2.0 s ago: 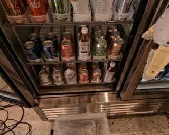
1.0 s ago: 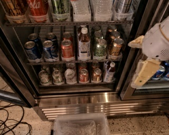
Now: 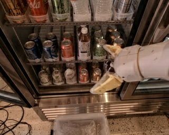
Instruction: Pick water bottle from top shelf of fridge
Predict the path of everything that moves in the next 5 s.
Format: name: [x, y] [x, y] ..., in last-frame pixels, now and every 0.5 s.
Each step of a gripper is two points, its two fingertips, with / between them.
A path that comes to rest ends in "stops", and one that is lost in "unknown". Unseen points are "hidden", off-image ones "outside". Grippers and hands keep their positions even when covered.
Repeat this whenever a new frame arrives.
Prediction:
yellow two-finger gripper: [91, 91]/[104, 46] [76, 82]/[99, 42] [73, 77]/[100, 38] [67, 71]/[98, 31] [58, 49]/[100, 13] [56, 24]/[107, 0] [67, 5]/[119, 0] [21, 17]/[76, 0] [2, 23]/[56, 0] [13, 17]/[63, 0] [30, 12]/[72, 0]

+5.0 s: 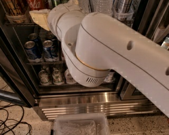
yellow two-finger gripper: [30, 12]/[72, 0] [39, 15]/[79, 1] [47, 15]/[83, 2] [53, 14]/[86, 3] [55, 10]/[88, 1] [57, 7]/[90, 0] [58, 4]/[91, 0] [60, 3]/[92, 0] [63, 1]/[92, 0] [65, 0]/[92, 0] [67, 0]/[90, 0]

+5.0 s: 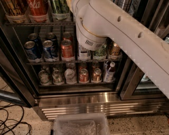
yellow two-finger gripper: [67, 0]/[90, 0] [68, 0]/[89, 0] [70, 0]/[89, 0] [71, 0]/[89, 0] [72, 0]/[90, 0] [72, 0]/[90, 0] [72, 0]/[91, 0] [72, 0]/[91, 0] [72, 0]/[92, 0] [73, 0]/[93, 0] [73, 0]/[93, 0]

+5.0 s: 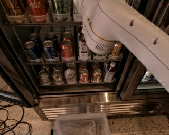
clear plastic water bottle: hidden hidden hidden hidden hidden hidden hidden [92, 1] [93, 3] [101, 22] [109, 45]
yellow two-finger gripper: [73, 0]/[93, 0] [77, 0]/[98, 0] [81, 0]/[103, 0] [75, 0]/[99, 0] [74, 0]/[98, 0] [74, 0]/[99, 0] [72, 0]/[98, 0] [79, 3]/[106, 0] [81, 6]/[108, 0] [86, 24]/[113, 13] [94, 47]/[120, 40]

